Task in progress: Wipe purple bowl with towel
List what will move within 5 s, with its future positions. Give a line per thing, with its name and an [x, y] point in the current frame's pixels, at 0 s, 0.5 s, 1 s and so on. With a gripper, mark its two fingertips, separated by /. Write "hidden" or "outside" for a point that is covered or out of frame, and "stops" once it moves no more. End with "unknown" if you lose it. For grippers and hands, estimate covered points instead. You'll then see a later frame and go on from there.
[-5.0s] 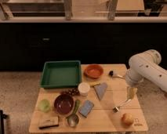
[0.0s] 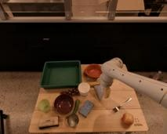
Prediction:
robot's right gripper: [105, 96]/[98, 81] [104, 95]/[98, 84] [102, 93]/[98, 85] [101, 92]/[99, 88] [103, 88]/[101, 85] [104, 93]/[98, 84] [107, 96]/[98, 82] [107, 96]/[99, 83] [108, 98]/[99, 85] [108, 99]/[98, 86] [107, 99]/[97, 86]

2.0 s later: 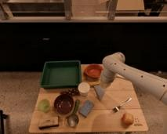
robot's right gripper: [103, 88]/[101, 85] [104, 93]/[98, 84] [107, 96]/[98, 82] [107, 96]/[99, 83] [108, 98]/[99, 85] [108, 99]/[98, 86] [107, 99]/[97, 86] [105, 99]/[94, 86] [102, 97]/[96, 90] [100, 93]/[99, 92] [99, 92]/[98, 91]

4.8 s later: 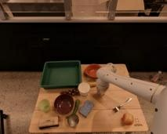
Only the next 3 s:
robot's right gripper: [99, 93]/[98, 92] [99, 90]/[98, 89] [98, 88]/[97, 87] [97, 87]/[97, 86] [93, 85]/[92, 84] [90, 85]/[89, 84] [85, 86]/[84, 85]

